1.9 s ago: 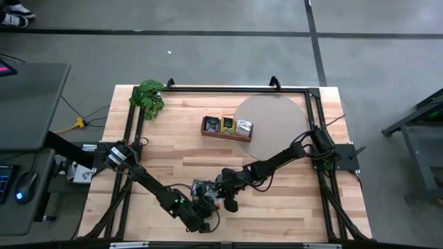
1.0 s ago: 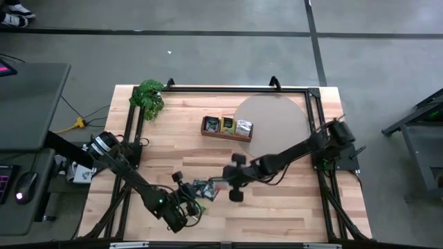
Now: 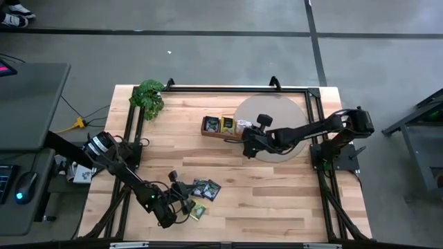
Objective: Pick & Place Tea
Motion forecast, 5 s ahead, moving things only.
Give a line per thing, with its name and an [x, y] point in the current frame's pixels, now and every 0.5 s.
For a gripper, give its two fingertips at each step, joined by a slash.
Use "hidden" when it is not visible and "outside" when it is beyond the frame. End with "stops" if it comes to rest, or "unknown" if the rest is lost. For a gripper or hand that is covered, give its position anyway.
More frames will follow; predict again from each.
robot's left gripper: [198, 186]/[198, 186] [197, 186]/[197, 186] [197, 186]/[197, 186] [197, 186]/[197, 186] [197, 186]/[197, 186] [198, 190]/[198, 190] [210, 191]/[210, 191] [208, 193]/[208, 193] stops
robot's right gripper: [247, 130]/[247, 130] [248, 133]/[248, 133] [246, 135]/[247, 130] [246, 132]/[247, 126] [239, 144]/[240, 138] [234, 171]/[234, 171] [230, 175]/[230, 170] [229, 172]/[229, 166] [228, 175]/[229, 169] [228, 180]/[229, 176] [224, 182]/[225, 177]

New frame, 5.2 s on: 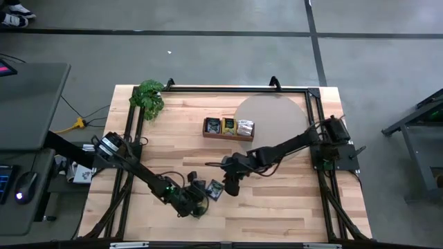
robot's left gripper: [207, 190]/[207, 190] [211, 190]/[211, 190] [212, 189]/[212, 189] [212, 189]/[212, 189] [212, 190]/[212, 190] [212, 190]/[212, 190] [206, 189]/[206, 189] [207, 183]/[207, 183] [197, 177]/[197, 177] [187, 173]/[187, 173] [187, 172]/[187, 172]
robot's right gripper: [223, 183]/[224, 178] [225, 184]/[228, 179] [226, 186]/[230, 180] [223, 194]/[226, 189] [222, 196]/[224, 191] [223, 191]/[223, 191] [224, 188]/[224, 188] [230, 179]/[230, 179] [224, 145]/[224, 145] [220, 125]/[220, 125] [216, 126]/[216, 126]

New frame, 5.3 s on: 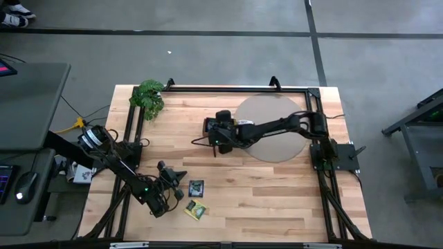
robot's left gripper: [187, 172]/[187, 172] [187, 172]/[187, 173] [187, 173]/[187, 173] [187, 173]/[187, 173] [191, 183]/[191, 183] [196, 192]/[196, 192] stops
robot's right gripper: [217, 128]/[217, 128] [217, 129]/[217, 129] [217, 130]/[217, 125] [213, 126]/[213, 120] [205, 154]/[205, 147] [207, 168]/[206, 161] [207, 168]/[207, 161] [207, 170]/[207, 162] [208, 181]/[208, 174] [205, 190]/[205, 183] [203, 181]/[205, 175]

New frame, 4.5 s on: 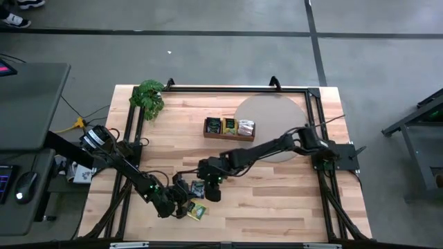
robot's right gripper: [205, 189]/[205, 183] [203, 181]/[205, 175] [203, 184]/[205, 179] [203, 194]/[204, 189] [202, 193]/[203, 189] [204, 185]/[204, 185] [210, 171]/[210, 171] [214, 147]/[214, 147] [216, 131]/[216, 131] stops

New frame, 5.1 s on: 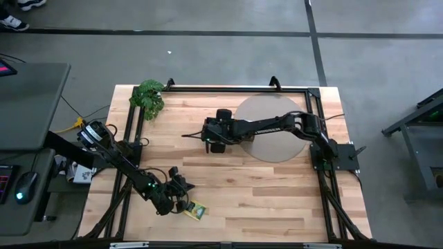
robot's right gripper: [216, 128]/[216, 128] [216, 126]/[216, 126] [215, 130]/[215, 130] [214, 134]/[215, 129] [214, 134]/[215, 127] [213, 133]/[214, 126] [209, 128]/[210, 120] [202, 155]/[204, 147] [187, 182]/[189, 174] [187, 185]/[189, 177] [189, 191]/[191, 183]

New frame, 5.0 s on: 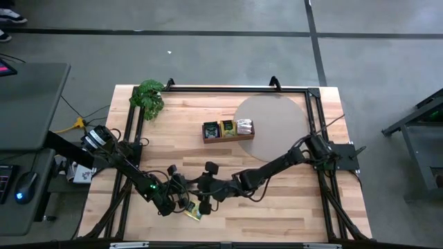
robot's left gripper: [194, 182]/[194, 182] [194, 183]/[194, 183] [194, 184]/[194, 184] [193, 190]/[193, 190] [188, 200]/[188, 200] [184, 205]/[184, 205] [184, 212]/[184, 213] [186, 211]/[186, 211] [188, 204]/[188, 206] stops
robot's right gripper: [189, 191]/[191, 183] [193, 204]/[194, 195] [204, 213]/[204, 212] [203, 214]/[202, 214] [204, 214]/[204, 214] [203, 213]/[203, 213] [204, 214]/[204, 214] [206, 214]/[206, 214] [207, 215]/[207, 215] [208, 213]/[208, 213] [204, 206]/[204, 206]

